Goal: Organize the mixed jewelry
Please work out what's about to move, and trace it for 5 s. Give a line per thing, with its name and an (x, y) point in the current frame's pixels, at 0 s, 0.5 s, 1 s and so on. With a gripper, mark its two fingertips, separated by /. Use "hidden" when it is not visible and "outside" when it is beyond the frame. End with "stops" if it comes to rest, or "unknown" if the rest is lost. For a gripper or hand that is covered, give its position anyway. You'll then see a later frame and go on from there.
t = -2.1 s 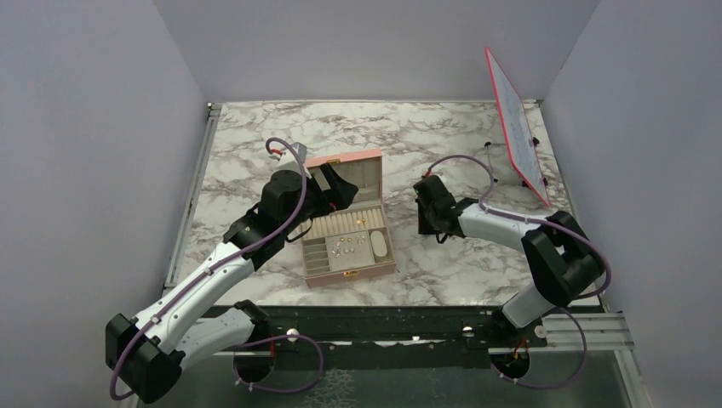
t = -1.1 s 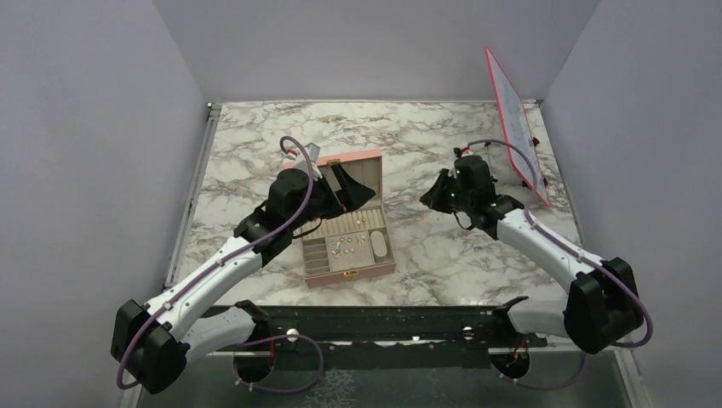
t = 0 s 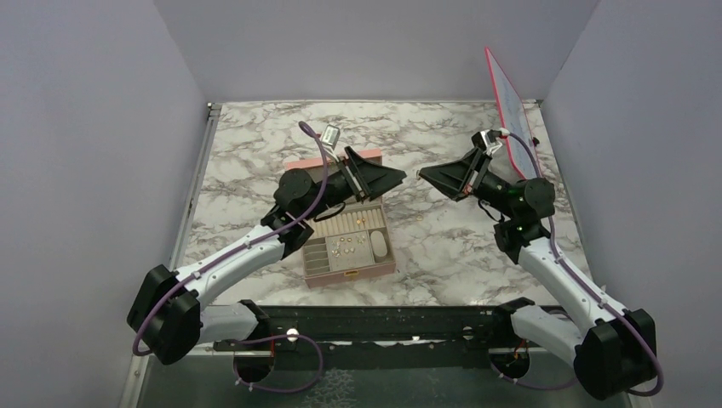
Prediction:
small gold ring: (419, 175) (422, 176) (424, 174) (424, 174) (424, 174) (421, 175) (420, 174) (419, 173) (417, 174) (403, 182) (362, 213)
robot's left gripper: (401, 178)/(405, 172) (416, 178)/(416, 178) (424, 175)/(423, 175) (424, 175)/(424, 175) (423, 174)/(423, 174) (413, 171)/(413, 171) (414, 170)/(414, 170) (416, 172)/(416, 172) (410, 179)/(410, 178) (367, 203)/(377, 200) (304, 191)/(328, 185)
robot's right gripper: (421, 170)/(421, 170) (426, 171)/(426, 171) (427, 172)/(427, 172) (428, 171)/(428, 171) (430, 172)/(427, 173) (431, 172)/(424, 174) (425, 168)/(423, 170) (422, 169)/(422, 170) (421, 173)/(421, 173) (406, 182)/(406, 182) (359, 215)/(359, 215)

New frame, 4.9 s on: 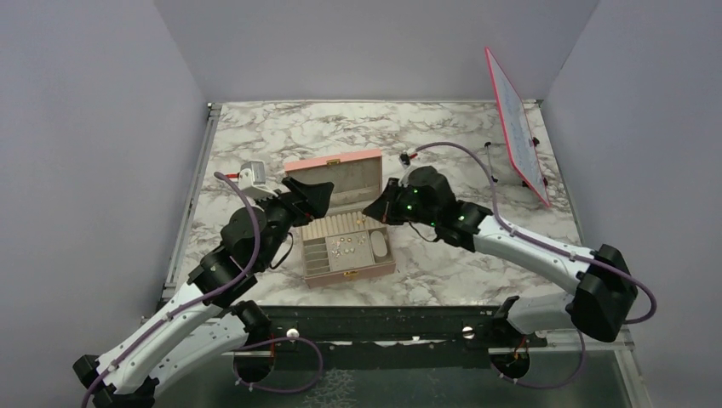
robot's left gripper: (309, 189)/(332, 183) (297, 194)/(323, 189) (295, 195)/(322, 189) (295, 196)/(322, 190) (294, 196)/(322, 191) (295, 196)/(322, 191) (296, 196)/(324, 191) (297, 197)/(325, 191) (297, 197)/(325, 191) (297, 197)/(325, 191) (305, 200)/(334, 195)
robot's right gripper: (365, 211)/(365, 211) (352, 216)/(352, 216) (353, 216)/(353, 216) (353, 217)/(353, 217) (353, 220)/(353, 220) (350, 219)/(356, 218) (362, 215)/(365, 215) (365, 217)/(367, 217) (364, 218)/(366, 218) (375, 194)/(382, 194) (420, 205)/(432, 208)

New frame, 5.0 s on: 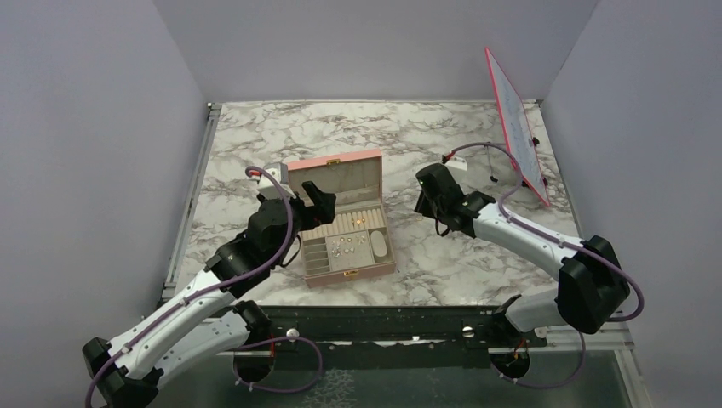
small gold ring: (419, 219) (419, 219) hidden hidden hidden hidden (414, 210) (413, 211) (413, 208) (419, 189) (419, 188)
robot's left gripper: (304, 200)/(333, 195) (312, 202)/(340, 197) (315, 203)/(343, 198) (318, 203)/(349, 198) (349, 202)/(377, 200) (386, 207)/(405, 205) (403, 210)/(413, 208) (410, 212)/(413, 211) (412, 210)/(412, 210) (416, 199)/(416, 199) (417, 186)/(417, 186)
robot's right gripper: (420, 203)/(431, 206) (423, 211)/(430, 213) (421, 212)/(424, 213) (422, 211)/(422, 211) (430, 202)/(430, 202) (424, 205)/(424, 205) (417, 209)/(417, 209) (415, 209)/(415, 209) (415, 205)/(421, 207) (422, 186)/(427, 190) (423, 185)/(422, 187)

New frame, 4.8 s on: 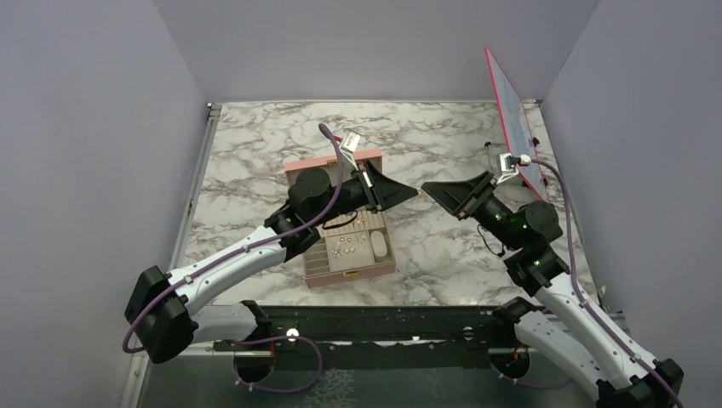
small gold ring: (420, 188) (419, 187) (416, 190) (405, 196) (376, 210) hidden hidden hidden hidden hidden (355, 221)
robot's left gripper: (417, 190)/(417, 190) (417, 185)/(417, 185) (414, 186)/(415, 186) (367, 186)/(380, 183) (311, 186)/(334, 178) (293, 190)/(320, 183) (283, 191)/(311, 184) stops
robot's right gripper: (424, 183)/(424, 185) (422, 185)/(422, 185) (419, 185)/(419, 185) (408, 187)/(408, 187) (379, 213)/(379, 213) (352, 220)/(352, 220) (350, 221)/(350, 221) (348, 221)/(348, 221) (348, 220)/(348, 220) (345, 216)/(350, 216) (357, 201)/(369, 199)

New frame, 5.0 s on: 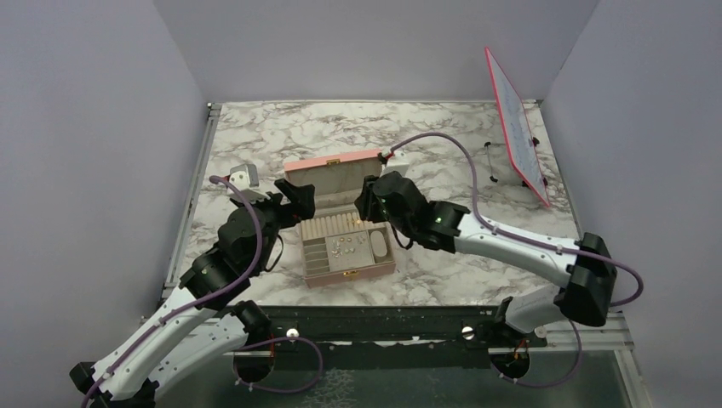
pink jewelry box: (342, 218) (342, 218) (342, 218) (342, 222) (344, 235) (346, 241) stops
robot's left gripper: (283, 193)/(312, 185) (300, 186)/(331, 180) (310, 178)/(342, 174) (311, 173)/(343, 170) (313, 180)/(344, 175) (312, 210)/(336, 204) (321, 237)/(335, 234) (329, 254)/(335, 253) (333, 253)/(338, 252) (328, 245)/(341, 244) (268, 193)/(304, 188)
robot's right gripper: (357, 201)/(368, 199) (387, 159)/(404, 159) (366, 141)/(382, 140) (364, 158)/(379, 156) (379, 192)/(390, 189) (382, 223)/(395, 220) (384, 230)/(398, 226) (385, 244)/(393, 242) (385, 244)/(392, 243) (389, 236)/(397, 234) (428, 183)/(453, 178)

